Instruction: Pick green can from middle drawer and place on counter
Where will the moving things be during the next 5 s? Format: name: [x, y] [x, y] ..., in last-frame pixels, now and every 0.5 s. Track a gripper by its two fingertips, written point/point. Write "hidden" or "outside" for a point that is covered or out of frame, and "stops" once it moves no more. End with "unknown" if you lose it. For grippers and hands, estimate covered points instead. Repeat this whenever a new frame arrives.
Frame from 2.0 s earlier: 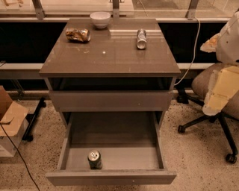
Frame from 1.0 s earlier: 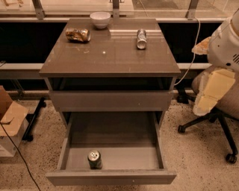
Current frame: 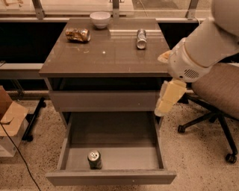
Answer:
robot gripper: [158, 115]/[158, 59] [149, 114]/[150, 61] [149, 117]/[149, 64] [148, 124]/[146, 74] [146, 131]/[144, 84] [143, 134]/[142, 90] [140, 138]/[141, 95] [136, 147]/[135, 107] [131, 153]/[131, 117] [127, 156]/[126, 122] [124, 156]/[124, 123]

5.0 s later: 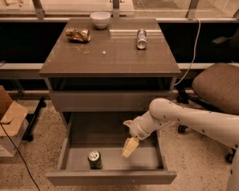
green can: [95, 160] [95, 160] [95, 160] [95, 160] [95, 160] [95, 160] [94, 160] [94, 160] [93, 159] [97, 157] [111, 151]
robot gripper: [124, 156]/[124, 123] [118, 158]/[115, 124] [111, 160]/[107, 128] [105, 165]/[100, 134] [102, 169]/[97, 143] [100, 169]/[95, 148] [94, 166]/[91, 147] [93, 168]/[88, 149] [90, 165]/[87, 151] [94, 162]/[92, 148] [107, 157]/[106, 141]

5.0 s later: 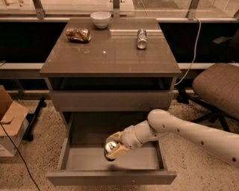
green can: [111, 151] [128, 140] [144, 126] [154, 108] [157, 94] [151, 86] [149, 77] [145, 66] [140, 56] [138, 49] [138, 46]
robot gripper: [107, 157]/[106, 141] [124, 146]/[123, 129] [139, 133]/[138, 114] [147, 115]/[146, 95] [150, 103]/[149, 82] [144, 93]/[144, 72] [142, 82]/[143, 62] [138, 68]/[140, 52] [133, 56]/[137, 42] [130, 47]/[134, 36] [130, 43]/[134, 34]

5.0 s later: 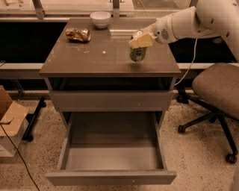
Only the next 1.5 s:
robot gripper: [130, 43]/[134, 34] [129, 45]/[135, 35] [130, 46]/[136, 36] [126, 50]/[137, 33]

